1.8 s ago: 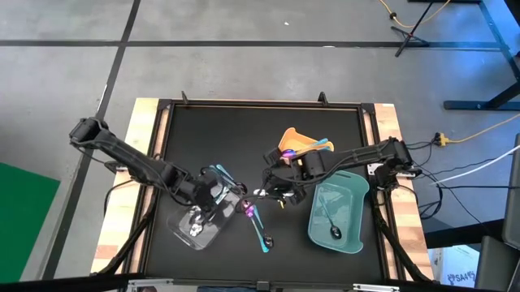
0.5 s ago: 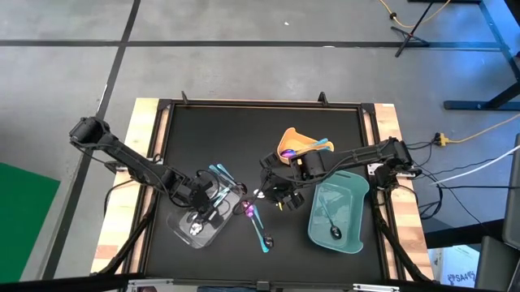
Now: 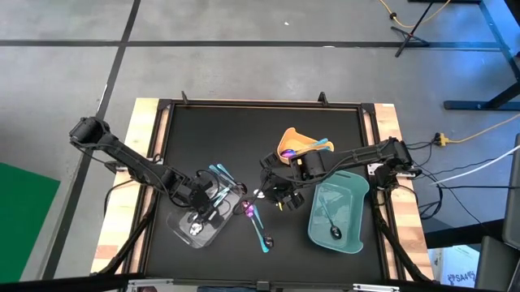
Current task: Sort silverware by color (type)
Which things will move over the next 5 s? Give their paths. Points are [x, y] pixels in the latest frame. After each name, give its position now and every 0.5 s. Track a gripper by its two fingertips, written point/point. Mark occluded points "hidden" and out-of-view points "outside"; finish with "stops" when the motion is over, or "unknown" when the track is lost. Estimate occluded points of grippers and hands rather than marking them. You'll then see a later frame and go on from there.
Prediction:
left gripper: [206, 206]/[208, 203] [203, 209]/[210, 200] [203, 210]/[211, 199] [206, 208]/[213, 197] [210, 204]/[218, 194] [214, 188]/[223, 179] [217, 173]/[226, 166] [213, 161]/[223, 156] [217, 166]/[227, 159] [219, 174]/[229, 167] [218, 175]/[228, 167]
right gripper: [273, 198]/[271, 188] [274, 198]/[272, 188] [279, 195]/[276, 185] [288, 191]/[286, 182] [300, 187]/[297, 177] [300, 184]/[297, 174] [299, 179]/[296, 169] [290, 165]/[288, 155] stops

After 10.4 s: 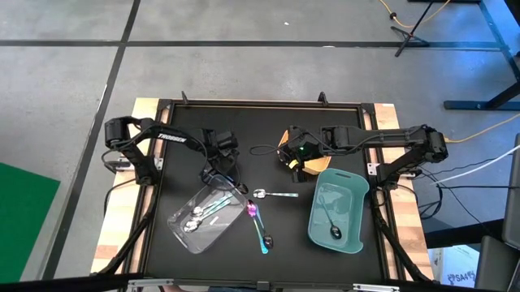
black spoon with blue handle: [232, 180] [232, 180] [233, 179] [236, 177] [248, 171] [260, 166] [267, 163] stops
left gripper: [221, 176]/[226, 172] [223, 174]/[225, 172] [223, 173]/[225, 171] [227, 170]/[229, 168] [239, 165]/[241, 162] [252, 160]/[254, 157] [259, 157]/[261, 154] stops
right gripper: [289, 164]/[287, 154] [289, 164]/[287, 154] [289, 164]/[286, 154] [287, 162]/[284, 153] [281, 159]/[276, 151] [276, 156]/[269, 149] [273, 156]/[264, 151] [274, 162]/[265, 157] [276, 167]/[267, 161] [276, 169]/[269, 162] [272, 168]/[272, 164]

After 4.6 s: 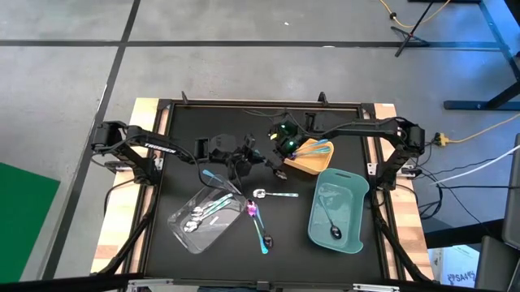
black spoon with blue handle: [267, 163] [268, 163] [270, 162] [274, 161] [288, 157] [307, 169] [324, 186] [334, 204] stops
right gripper: [275, 169]/[269, 162] [273, 167]/[273, 164] [275, 165]/[275, 162] [278, 165]/[278, 161] [292, 161]/[292, 157] [310, 173]/[311, 170] [326, 191]/[328, 188] [335, 208]/[338, 206] stops

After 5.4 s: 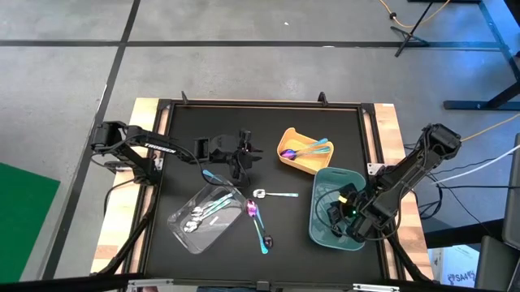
right gripper: [335, 209]/[337, 207] [333, 211]/[339, 205] [332, 212]/[340, 205] [332, 210]/[340, 203] [333, 207]/[340, 200] [331, 201]/[337, 193] [325, 188]/[328, 180] [319, 175]/[319, 167] [305, 171]/[306, 163] [291, 174]/[292, 165] [278, 187]/[278, 178]

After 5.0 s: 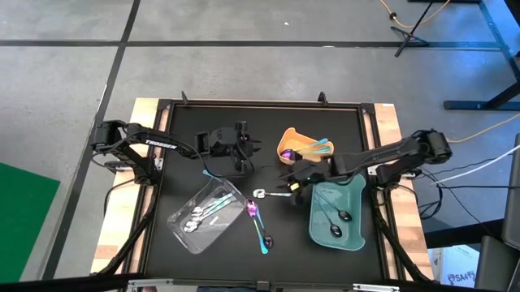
silver spoon with teal handle: [275, 194] [275, 194] [275, 194] [275, 194] [275, 194] [275, 194] [275, 191] [275, 185] [271, 179] [264, 174] [261, 174]
left gripper: [261, 148]/[262, 141] [261, 148]/[262, 141] [261, 148]/[262, 141] [261, 148]/[262, 141] [261, 148]/[262, 141] [261, 148]/[262, 141] [262, 149]/[263, 142] [267, 154]/[268, 146] [267, 167]/[270, 160] [264, 173]/[268, 166] [262, 174]/[266, 169]
right gripper: [278, 187]/[278, 178] [279, 193]/[279, 184] [280, 195]/[279, 187] [281, 197]/[280, 189] [281, 197]/[280, 191] [281, 195]/[281, 192] [281, 193]/[281, 189] [280, 187]/[280, 184] [276, 179]/[275, 176] [271, 173]/[269, 169] [269, 170]/[267, 167]

